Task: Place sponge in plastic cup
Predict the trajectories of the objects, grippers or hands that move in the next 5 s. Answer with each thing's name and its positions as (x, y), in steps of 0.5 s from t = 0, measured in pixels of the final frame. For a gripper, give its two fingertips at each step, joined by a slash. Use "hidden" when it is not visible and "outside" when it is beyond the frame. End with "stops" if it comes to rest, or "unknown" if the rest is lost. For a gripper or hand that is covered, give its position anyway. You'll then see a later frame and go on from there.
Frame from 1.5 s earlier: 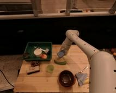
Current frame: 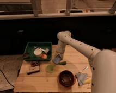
blue sponge: (57, 59) (56, 60) (56, 61) (55, 62) (54, 62) (53, 63) (53, 64) (53, 65) (52, 66) (51, 66) (51, 66)
robot's right gripper: (58, 60)/(56, 60) (57, 62)/(56, 61) (56, 63)/(55, 62) (58, 64)/(53, 63) (59, 65)/(52, 63) (59, 65)/(52, 63) (54, 64)/(53, 64) (53, 65)/(52, 65) (53, 66)/(51, 66) (56, 67)/(47, 66) (57, 67)/(45, 66)

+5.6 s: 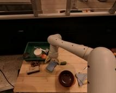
robot's right gripper: (58, 66)/(45, 65) (59, 65)/(46, 63) (59, 64)/(47, 62) stops

